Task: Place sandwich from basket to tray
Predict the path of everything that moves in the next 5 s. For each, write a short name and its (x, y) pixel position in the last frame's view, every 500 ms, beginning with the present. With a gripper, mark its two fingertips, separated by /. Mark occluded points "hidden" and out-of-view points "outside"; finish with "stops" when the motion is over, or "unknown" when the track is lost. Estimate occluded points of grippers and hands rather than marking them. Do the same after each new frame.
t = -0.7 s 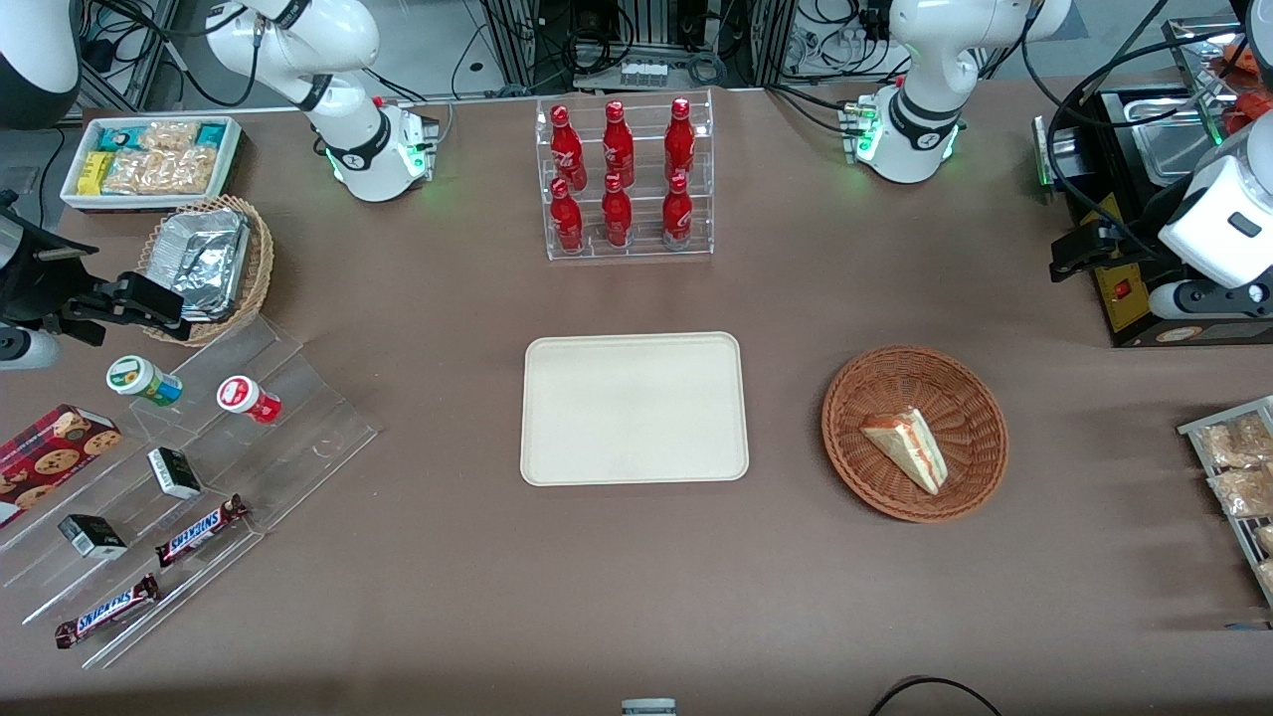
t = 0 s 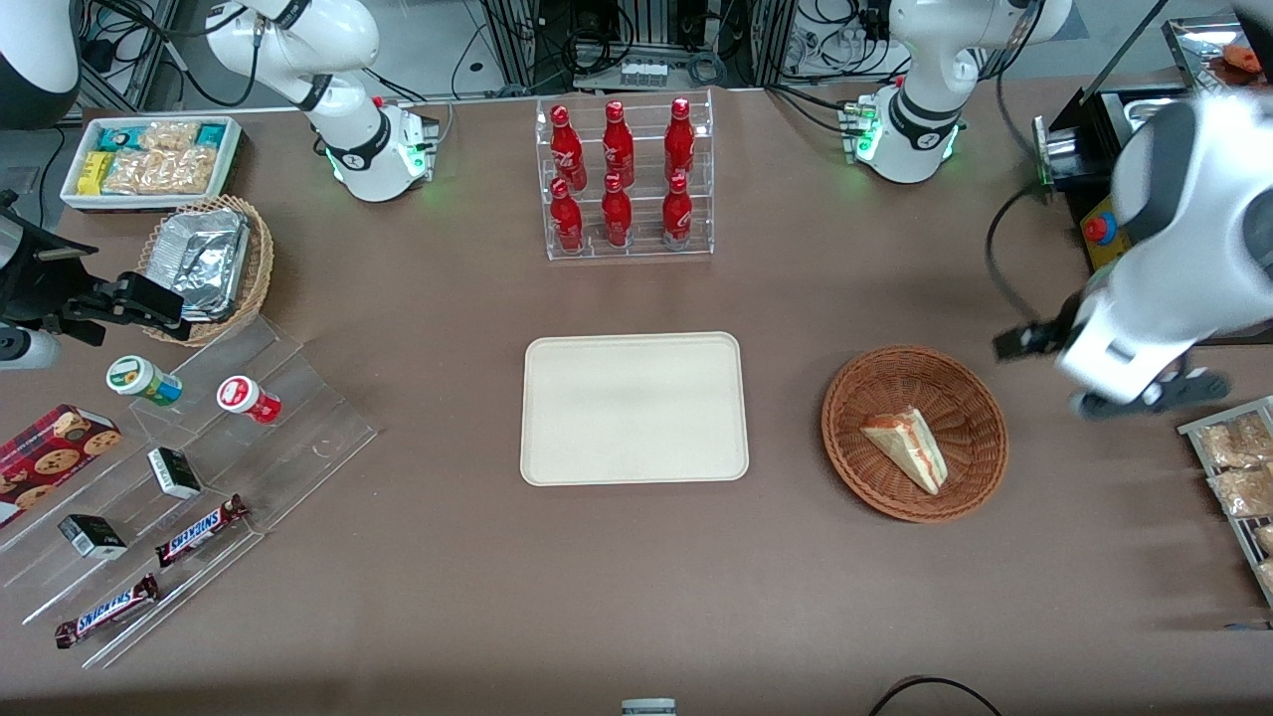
wrapped triangular sandwich: (907, 447) (907, 447) (907, 447) (907, 447) (907, 447) (907, 447) (907, 448) (911, 444) (888, 412) (804, 396) (709, 386)
gripper: (1009, 351)/(1086, 337) (960, 427)/(1016, 398) (920, 456)/(968, 424) (887, 453)/(933, 422) (883, 451)/(928, 420) (887, 449)/(919, 425) (895, 443)/(908, 434) (911, 433)/(919, 427) (901, 406)/(909, 400) (788, 366)/(798, 362) (678, 359)/(688, 357)

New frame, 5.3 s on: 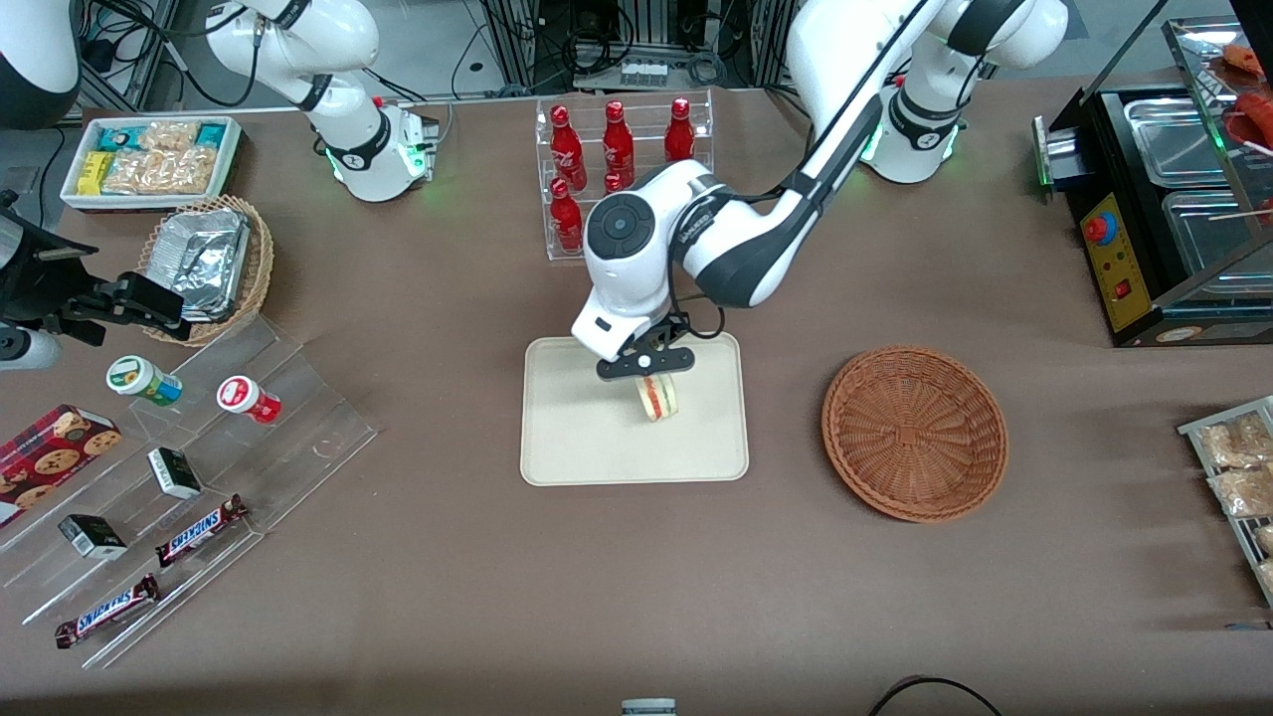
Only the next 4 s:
wrapped triangular sandwich: (652, 380) (644, 394) (639, 396) stops
gripper: (643, 352)/(652, 351) (636, 371)/(645, 370) (629, 379)/(637, 378) (619, 377)/(644, 377) (614, 377)/(668, 375) (658, 353)/(721, 343) (765, 353)/(832, 329) (930, 342)/(1004, 323) (1034, 315)/(1113, 313)

